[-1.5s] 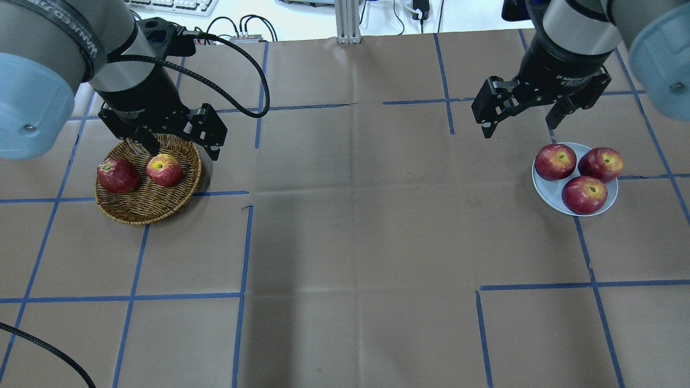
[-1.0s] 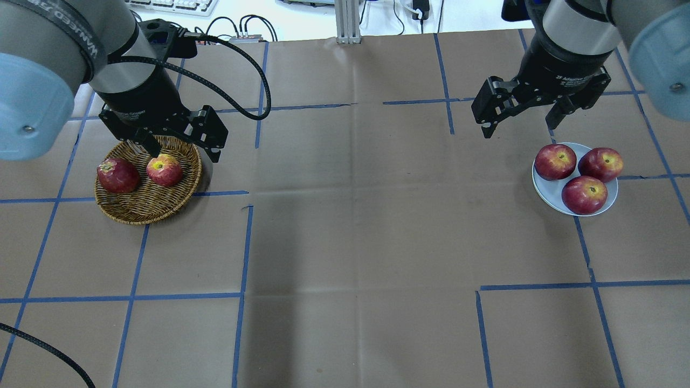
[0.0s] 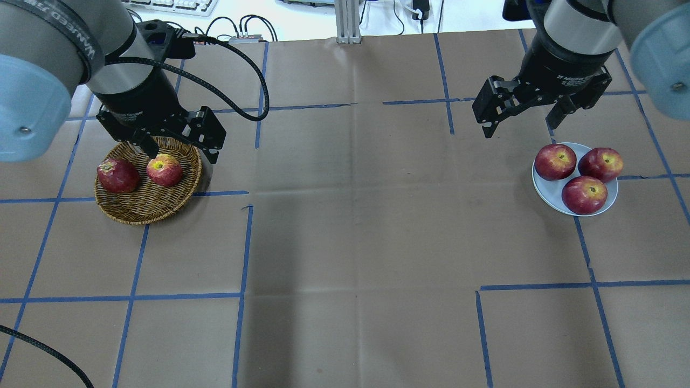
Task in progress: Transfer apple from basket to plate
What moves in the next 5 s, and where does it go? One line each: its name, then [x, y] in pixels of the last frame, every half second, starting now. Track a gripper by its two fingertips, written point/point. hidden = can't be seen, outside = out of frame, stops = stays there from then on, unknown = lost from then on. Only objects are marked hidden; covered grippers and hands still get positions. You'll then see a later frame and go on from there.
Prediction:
red-yellow apple: [164, 170] [164, 170] [164, 170] [164, 170] [164, 170] [164, 170] [164, 170] [164, 170] [165, 170] [165, 167] [209, 155]
robot's left gripper: [159, 156]/[213, 160] [152, 154]/[206, 162] [122, 155]/[166, 170] [136, 160]/[171, 174] [144, 149]/[176, 163] [136, 158]/[171, 162] [143, 169]/[179, 165] [148, 174]/[183, 169] [153, 174]/[184, 169] [158, 166]/[181, 162] [204, 153]/[228, 147]

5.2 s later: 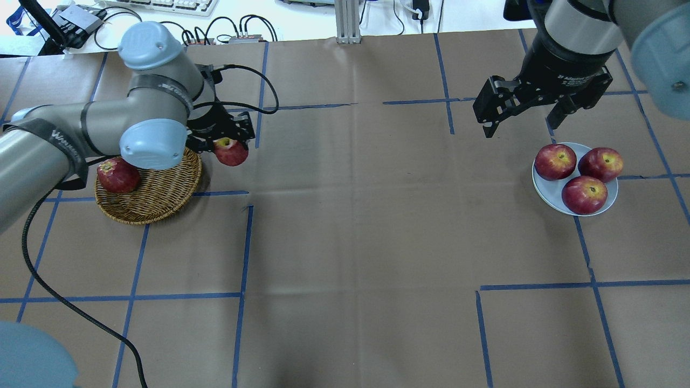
red-yellow apple: [230, 150] [303, 167] [352, 180] [355, 185] stops
robot's left gripper: [240, 157]/[263, 149] [316, 172]/[339, 163] [341, 184]/[364, 176] [342, 186]/[366, 178] [341, 188]/[365, 180] [332, 177]/[368, 165] [268, 148]/[313, 137] [179, 159]/[235, 154] [169, 168]/[225, 171] [171, 172]/[225, 177] [159, 173]/[214, 179]
robot's right gripper: [489, 132]/[548, 124] [488, 132]/[547, 124] [488, 132]/[547, 124] [489, 132]/[548, 124] [488, 132]/[547, 125] [489, 132]/[547, 125] [488, 132]/[546, 125] [470, 127]/[528, 123] [395, 127]/[446, 126] [346, 145]/[389, 146] [341, 167]/[379, 167]

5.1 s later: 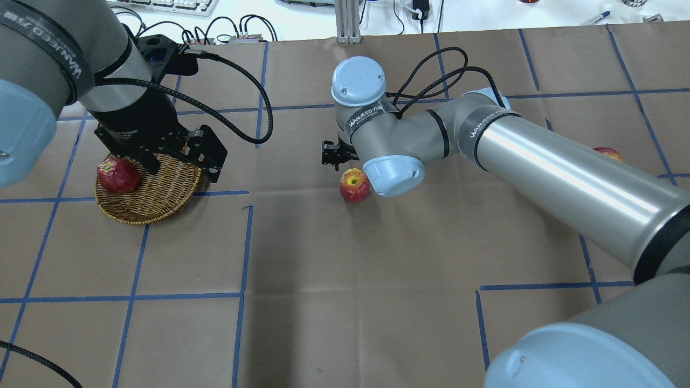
red-yellow apple: [355, 185] [355, 186] [355, 185] [360, 165] [441, 138] [547, 144] [605, 148] [599, 153] [593, 156] stops
robot's right gripper: [341, 171]/[379, 170] [341, 187]/[378, 187] [342, 190]/[373, 189] [349, 171]/[371, 171] [416, 142]/[441, 141] [541, 146]/[565, 141] [593, 155]/[614, 148] [589, 160]/[610, 154] [579, 164]/[599, 157] [582, 160]/[604, 152] [581, 159]/[617, 146]

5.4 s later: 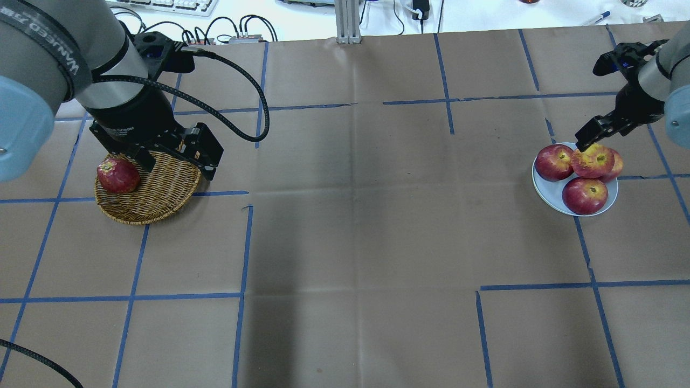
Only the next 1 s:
robot's right gripper: [583, 147]/[622, 133] [554, 121]/[601, 110] [477, 129]/[534, 128]

